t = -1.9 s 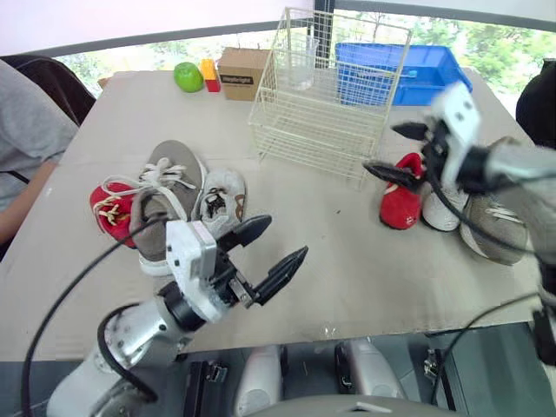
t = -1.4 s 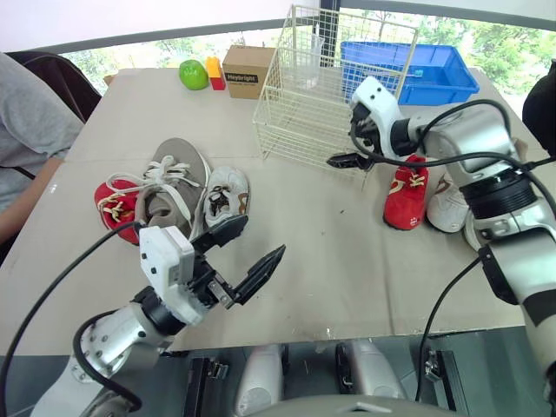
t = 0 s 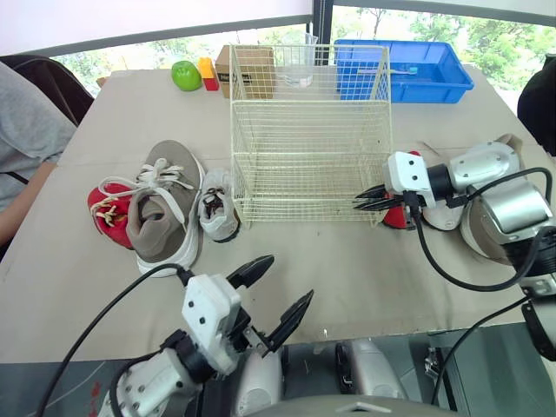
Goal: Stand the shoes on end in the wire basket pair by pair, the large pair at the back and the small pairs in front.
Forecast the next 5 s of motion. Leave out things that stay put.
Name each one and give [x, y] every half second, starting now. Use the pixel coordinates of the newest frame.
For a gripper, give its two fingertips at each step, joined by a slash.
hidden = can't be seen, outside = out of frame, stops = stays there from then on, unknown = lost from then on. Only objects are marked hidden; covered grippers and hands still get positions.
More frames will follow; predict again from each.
large grey sneaker: [173, 205] [173, 205] [173, 205] [173, 205] [172, 205] [160, 158] [177, 58] [369, 45] [439, 102] [430, 117] [414, 99]
left gripper: [274, 256]/[314, 290] [205, 242]/[244, 268] [134, 230]/[176, 239] [109, 240]/[158, 237] [133, 229]/[170, 226] [122, 183]/[146, 179] [121, 84]/[145, 82] [291, 36]/[300, 66] [346, 66]/[330, 103] [291, 76]/[330, 81] [317, 77]/[341, 82]
right gripper: [355, 197]/[353, 207] [344, 179]/[341, 211] [329, 170]/[322, 233] [318, 185]/[312, 246] [320, 189]/[313, 250] [327, 173]/[317, 230] [352, 115]/[341, 159] [426, 0]/[439, 4] [436, 50]/[431, 117] [439, 87]/[436, 108] [425, 77]/[422, 93]

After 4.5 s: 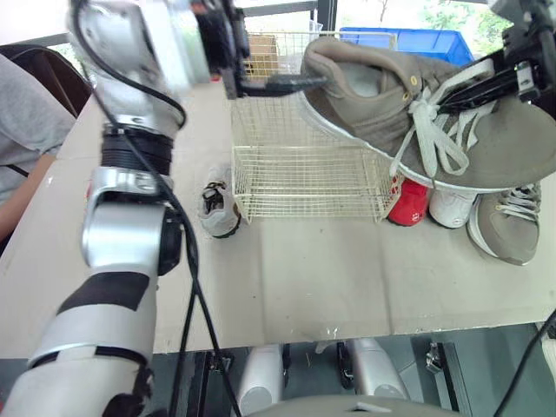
large grey sneaker: [430, 117] [414, 99] [397, 80] [383, 65] [377, 61] [297, 12] [278, 18] [279, 41] [280, 63] [280, 68] [281, 70]
small red shoe: [117, 209] [119, 209] [120, 208] [122, 208] [122, 208] [122, 208] [123, 207] [124, 207] [125, 207] stops
left gripper: [291, 76]/[330, 81] [317, 77]/[341, 82] [344, 78]/[352, 83] [362, 78]/[359, 84] [350, 75]/[347, 81] outside outside outside [190, 32]/[221, 48] [276, 120]/[289, 142] [317, 158]/[326, 186]
right gripper: [439, 87]/[436, 108] [425, 77]/[422, 93] [412, 67]/[407, 77] [406, 58]/[395, 68] [428, 53]/[393, 84] [434, 107]/[395, 154] [440, 123]/[401, 170] [446, 125]/[407, 170] [453, 128]/[414, 169] [495, 154]/[453, 176] [514, 169]/[482, 186]

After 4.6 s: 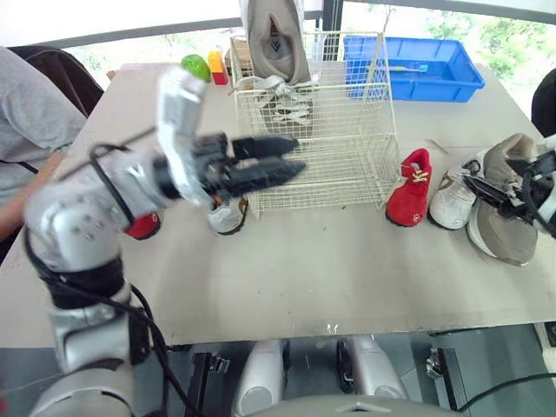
cream wire basket: [318, 128] [318, 128] [318, 128] [305, 128] [296, 129] [305, 130] [315, 131] stops
large grey sneaker: [281, 69] [281, 70] [282, 71] [268, 73] [257, 74] [266, 74] [275, 75] stops
large grey sneaker: [501, 202] [505, 203] [509, 203] [477, 104] [427, 14] [386, 38] [345, 62] [338, 69] stops
small white shoe: [228, 198] [228, 198] [228, 198] [218, 202] [211, 206] [219, 204] [226, 203] [228, 202] [228, 202] [228, 200] [231, 195]
small white shoe: [457, 191] [457, 191] [457, 191] [447, 189] [439, 188] [445, 191] [451, 194] stops
small red shoe: [129, 207] [129, 207] [129, 207] [118, 214] [110, 219] [117, 216] [123, 212] stops
small red shoe: [408, 189] [408, 189] [408, 189] [400, 187] [394, 186] [399, 188] [404, 191] stops
left gripper: [298, 142]/[307, 166] [321, 162]/[331, 191] [345, 181]/[354, 215] [334, 172]/[349, 200] [300, 156]/[321, 175] [264, 157]/[288, 175] [229, 158]/[256, 175] [215, 183]/[245, 194] [206, 214]/[239, 216] [202, 225]/[228, 224] [199, 213]/[233, 215]
right gripper: [506, 161]/[463, 178] [516, 172]/[487, 188] [527, 182]/[510, 198] [492, 93]/[479, 103] [441, 10]/[425, 14] [415, 35]/[389, 44] [389, 60]/[354, 73] [377, 112]/[351, 144] [368, 171]/[356, 226] [371, 180]/[360, 239] [368, 181]/[357, 240]

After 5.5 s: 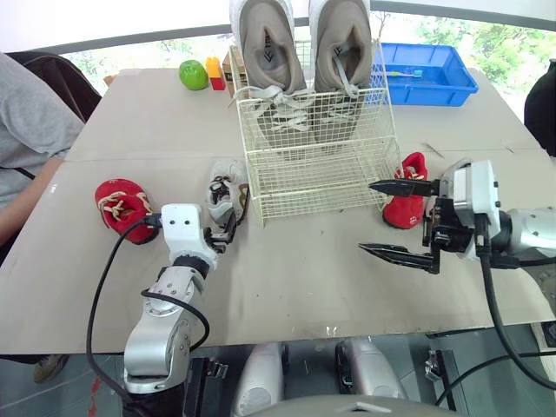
large grey sneaker: [277, 75] [277, 75] [277, 75] [277, 75] [271, 68] [264, 69] [274, 70] [275, 70] [273, 71] [271, 71] [268, 72]
small white shoe: [228, 195] [228, 196] [213, 184] [292, 150] [341, 173] [349, 163] [327, 121] [311, 111] [297, 111] [284, 110] [285, 124]
left gripper: [201, 207]/[234, 210] [213, 209]/[233, 208] [196, 201]/[210, 196] [248, 157]/[246, 175] [296, 162]/[291, 179] [272, 108]/[274, 132] [304, 125]/[311, 134] [300, 129]/[308, 134] [282, 123]/[291, 130] [264, 118]/[274, 127] [259, 123]/[274, 141]
right gripper: [368, 186]/[358, 245] [373, 182]/[362, 242] [374, 165]/[359, 225] [363, 101]/[354, 156] [356, 137]/[351, 165] [359, 139]/[354, 153] [349, 118]/[340, 123] [368, 122]/[351, 137] [395, 134]/[370, 163] [423, 145]/[388, 189] [424, 151]/[388, 197]

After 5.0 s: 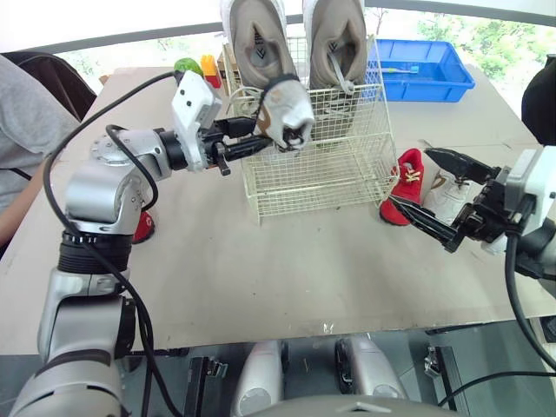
small white shoe: [453, 195] [453, 195] [453, 195] [453, 195] [450, 193] [451, 194] [435, 176] [399, 130] [364, 85] [352, 116] [335, 130]
left gripper: [259, 123]/[274, 141] [231, 136]/[254, 156] [304, 199]/[316, 228] [318, 208]/[330, 243] [319, 207]/[333, 241] [321, 203]/[335, 236] [316, 194]/[333, 226] [302, 176]/[323, 204] [287, 157]/[313, 181] [261, 179]/[284, 204] [254, 189]/[275, 214]
right gripper: [424, 151]/[388, 197] [418, 155]/[386, 200] [477, 170]/[436, 190] [465, 195]/[456, 199] [471, 190]/[464, 192] [464, 187]/[460, 191] [447, 172]/[443, 178] [416, 135]/[409, 141] [385, 97]/[375, 104] [374, 123]/[361, 129] [388, 121]/[359, 147]

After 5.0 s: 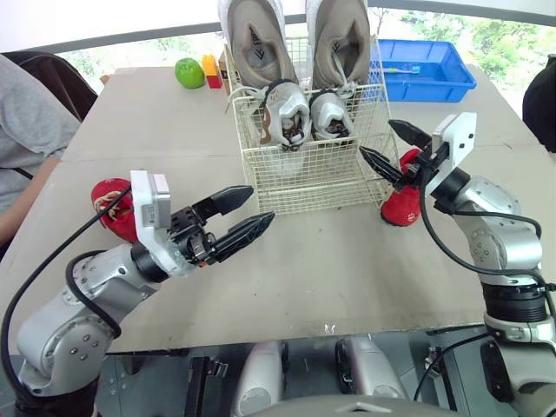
small red shoe: [123, 208] [128, 207] [117, 207] [76, 241] [76, 241] [74, 242] [88, 239] [157, 227] [172, 224] [175, 222] [178, 221]
left gripper: [254, 189]/[275, 214] [98, 218]/[137, 208] [100, 215]/[146, 211] [108, 202]/[160, 193] [95, 204]/[151, 192] [74, 214]/[131, 204] [101, 220]/[128, 219] [170, 234]/[182, 243] [179, 239]/[194, 246] [173, 243]/[196, 242] [168, 246]/[198, 239]
right gripper: [388, 121]/[359, 147] [360, 168]/[344, 211] [360, 174]/[346, 219] [361, 175]/[348, 220] [361, 176]/[348, 221] [361, 177]/[348, 222] [362, 179]/[349, 225] [363, 181]/[350, 227] [361, 184]/[351, 233] [357, 188]/[353, 240] [354, 191]/[354, 246]

